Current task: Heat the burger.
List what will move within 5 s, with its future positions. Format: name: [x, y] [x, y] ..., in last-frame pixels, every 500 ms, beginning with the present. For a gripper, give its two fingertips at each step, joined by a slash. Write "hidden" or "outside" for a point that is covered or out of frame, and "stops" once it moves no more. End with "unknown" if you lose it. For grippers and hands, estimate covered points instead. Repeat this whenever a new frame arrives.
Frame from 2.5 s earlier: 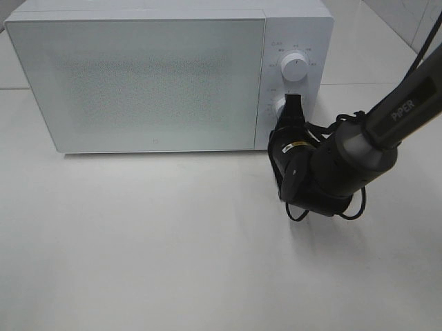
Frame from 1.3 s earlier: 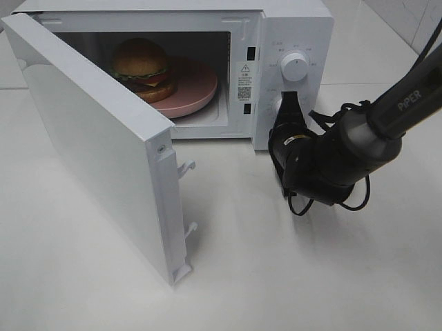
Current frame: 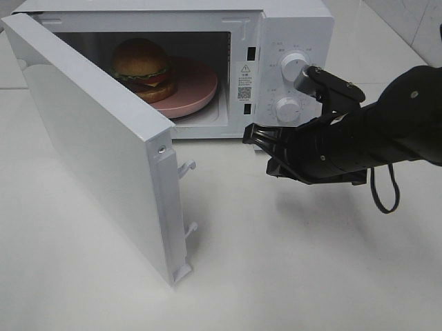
right gripper: [269, 167]/[274, 171] [293, 185]/[298, 190] [322, 160]/[327, 165] [304, 140]/[315, 152] [283, 123]/[298, 143] [248, 120]/[261, 145] [213, 116]/[224, 147] [199, 111]/[206, 143] [186, 106]/[189, 139] [180, 103]/[182, 137] [184, 107]/[185, 124]

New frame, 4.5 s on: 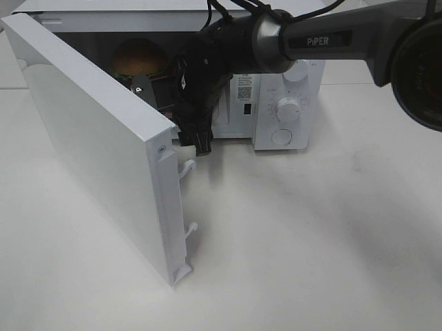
pink plate: [168, 88] [174, 87] [174, 92] [169, 101] [166, 99] [186, 110] [205, 120] [225, 126] [262, 138] [312, 163] [381, 163]
burger: [143, 70] [151, 68] [151, 75] [145, 87] [139, 83] [159, 92] [179, 101] [200, 104] [233, 110] [274, 130] [345, 123]
right gripper: [180, 103]/[182, 137] [184, 107]/[185, 124] [188, 113]/[189, 122] [193, 120]/[193, 129] [202, 113]/[202, 121] [225, 122]/[225, 131] [248, 131]/[248, 141] [274, 142]/[273, 152] [301, 183]/[308, 199] [351, 219]/[360, 234] [411, 216]/[415, 235]

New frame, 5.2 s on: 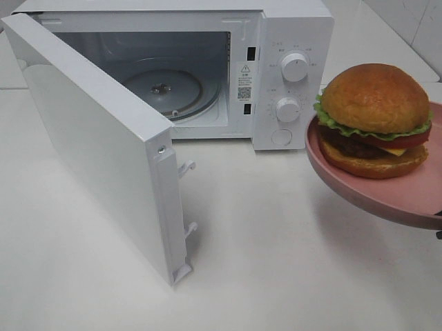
pink plate: [409, 163] hidden hidden hidden [441, 241] stops
right gripper: [435, 214]/[437, 235] outside outside [441, 252]/[441, 268] [437, 253]/[431, 268] [428, 256]/[416, 272] [420, 257]/[404, 277] [420, 254]/[397, 278] [439, 272]/[418, 300] [441, 300]/[441, 321] outside

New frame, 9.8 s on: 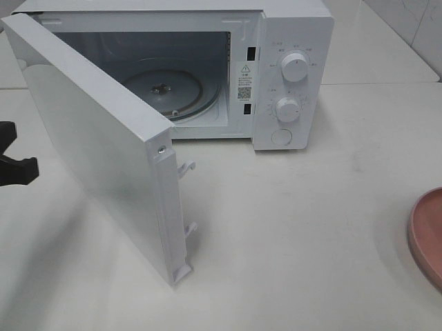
white microwave door: [102, 141] [120, 123] [136, 105] [139, 91] [139, 88] [139, 85] stops
left gripper: [10, 127]/[14, 131] [69, 115]/[74, 120] [125, 101]/[130, 105] [161, 78]/[166, 81] [196, 72]/[202, 75] [222, 69]/[227, 72] [237, 66]/[243, 69] [230, 79]/[236, 82] [186, 114]/[192, 117] [142, 149]/[147, 152] [60, 144]/[64, 147]

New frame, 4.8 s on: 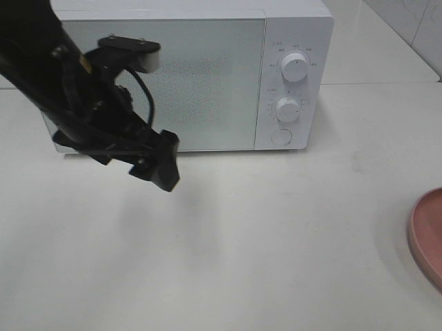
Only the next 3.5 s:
left gripper: [101, 158]/[106, 161] [0, 123]/[0, 126] outside outside outside outside outside outside

